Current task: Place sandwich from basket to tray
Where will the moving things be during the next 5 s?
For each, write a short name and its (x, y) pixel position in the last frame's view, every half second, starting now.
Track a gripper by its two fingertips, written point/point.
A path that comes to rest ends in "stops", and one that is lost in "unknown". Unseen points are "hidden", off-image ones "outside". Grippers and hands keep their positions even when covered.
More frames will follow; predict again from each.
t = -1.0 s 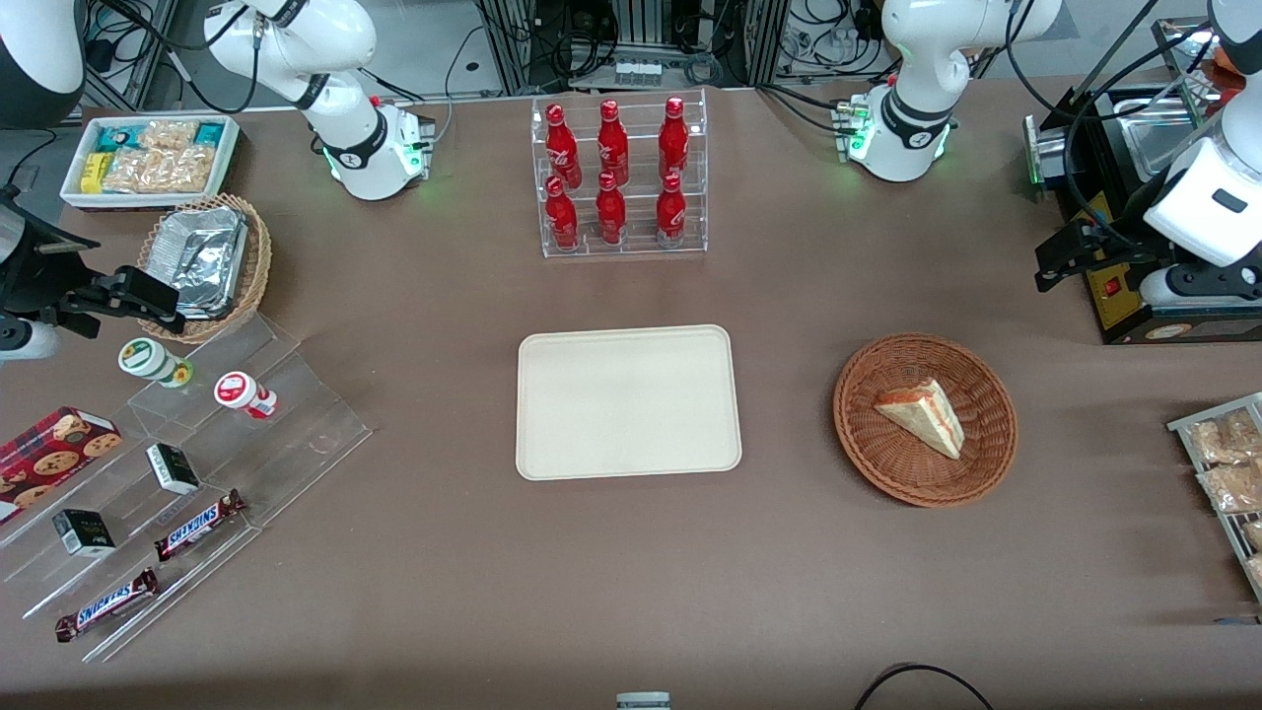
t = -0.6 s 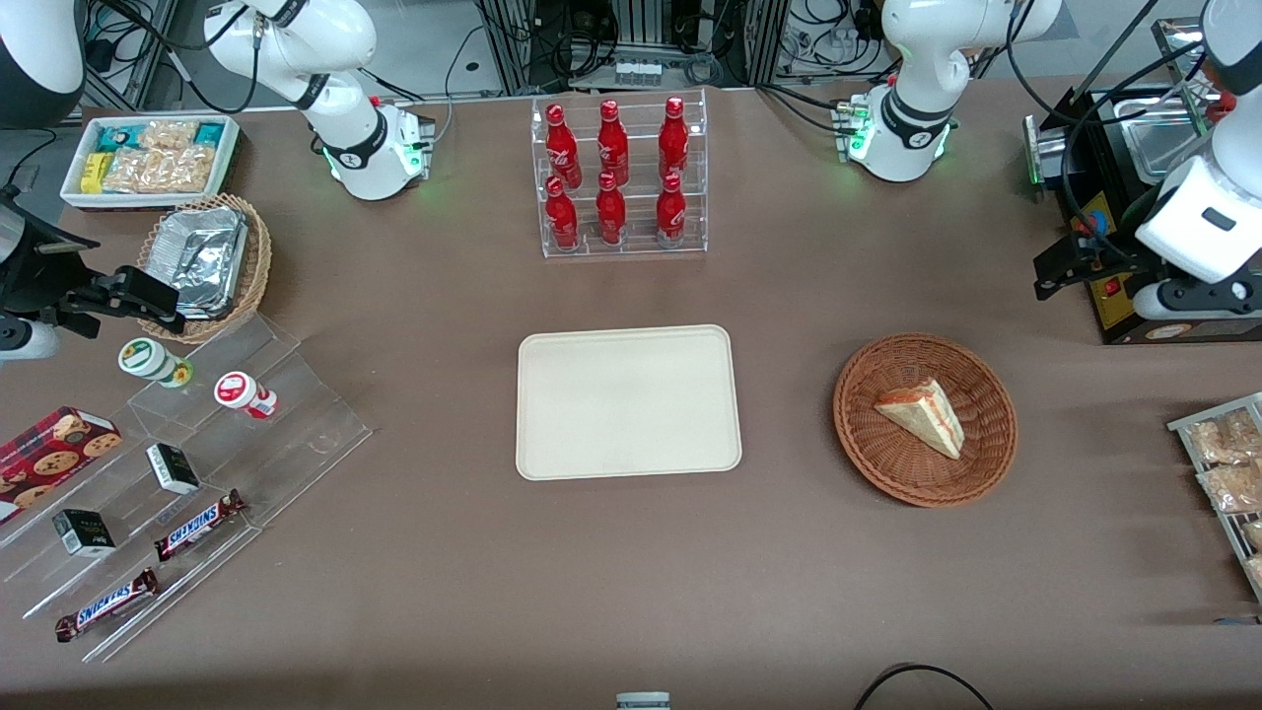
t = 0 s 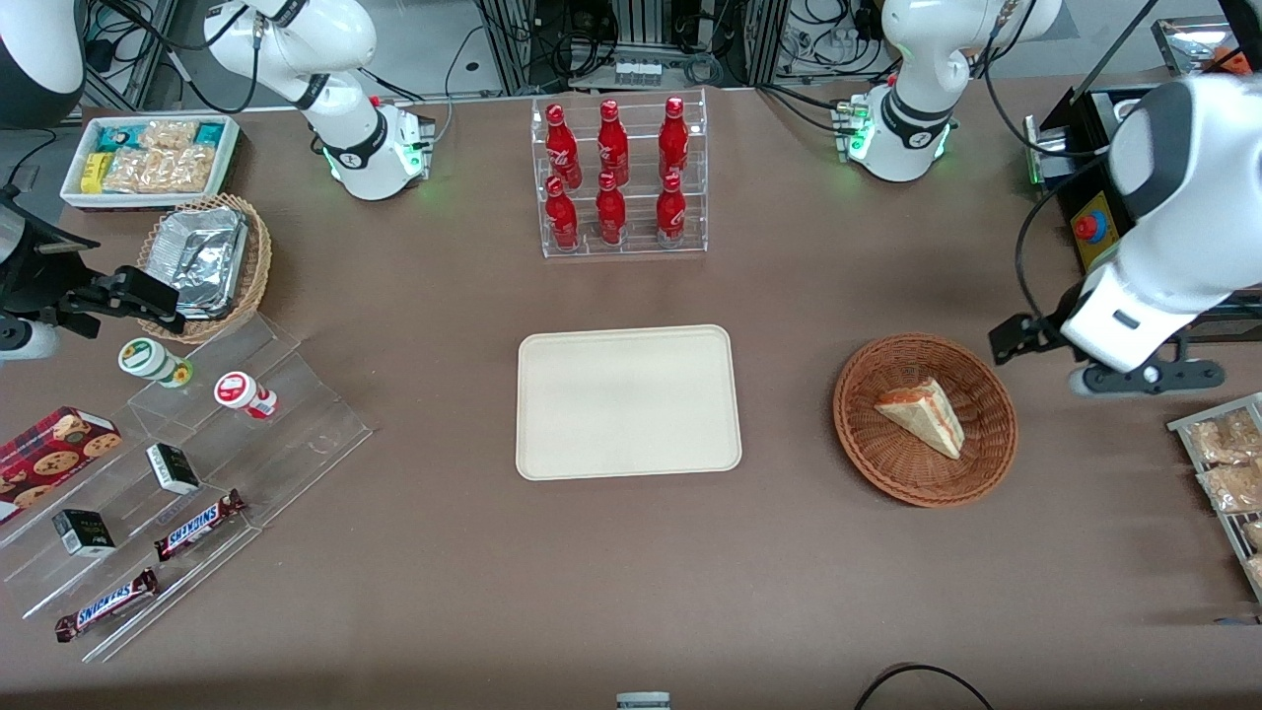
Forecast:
triangular sandwich: (925, 416) (925, 416) (925, 416) (925, 416) (925, 416) (872, 421) (810, 427) (749, 432) (685, 427) (637, 402) (629, 398)
gripper: (1001, 356)/(1074, 352) (957, 399)/(1012, 376) (935, 402)/(974, 367) (917, 415)/(949, 379) (912, 415)/(932, 390) (927, 414)/(936, 403) (859, 401)/(867, 396) (732, 401)/(742, 398) (676, 402)/(686, 400) (632, 377)/(640, 377) (624, 375)/(633, 374)

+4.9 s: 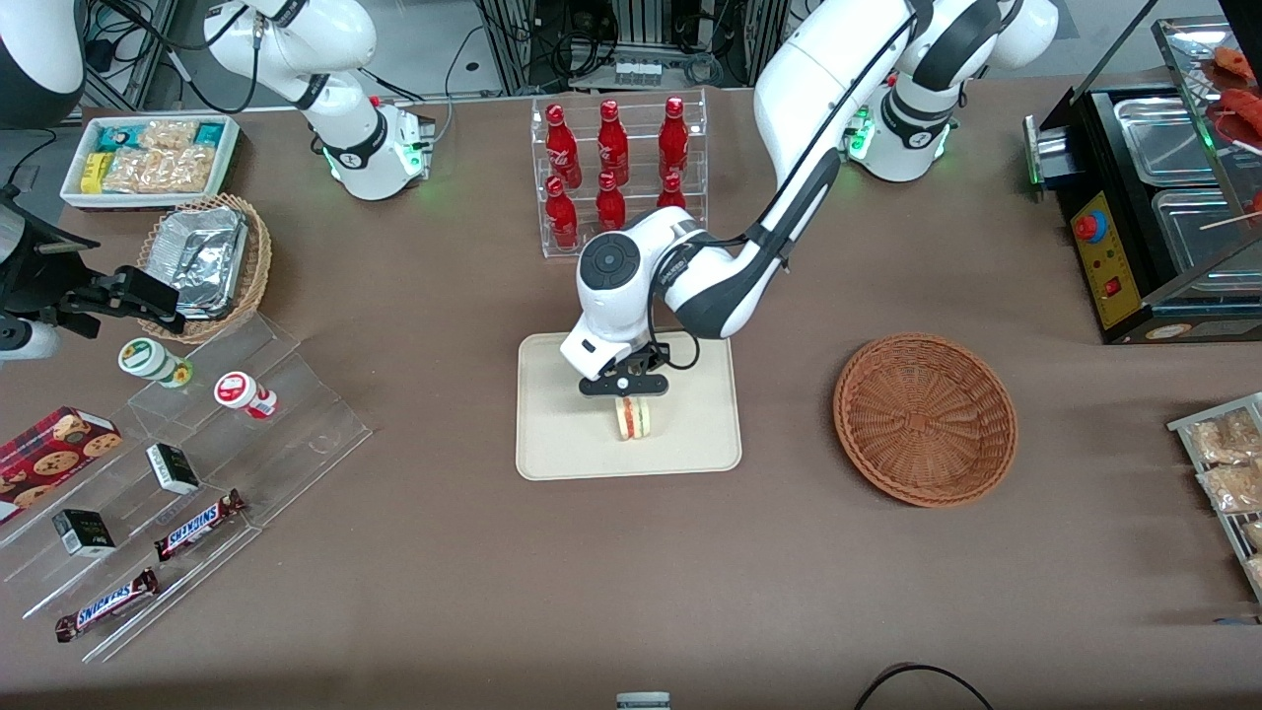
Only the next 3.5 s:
gripper: (626, 375)/(634, 374) (615, 375)/(633, 375) (597, 367)/(655, 363) (719, 369)/(787, 357) (882, 338)/(957, 331) (1024, 310)/(1106, 312) (1034, 307)/(1116, 312) (1049, 300)/(1131, 301)

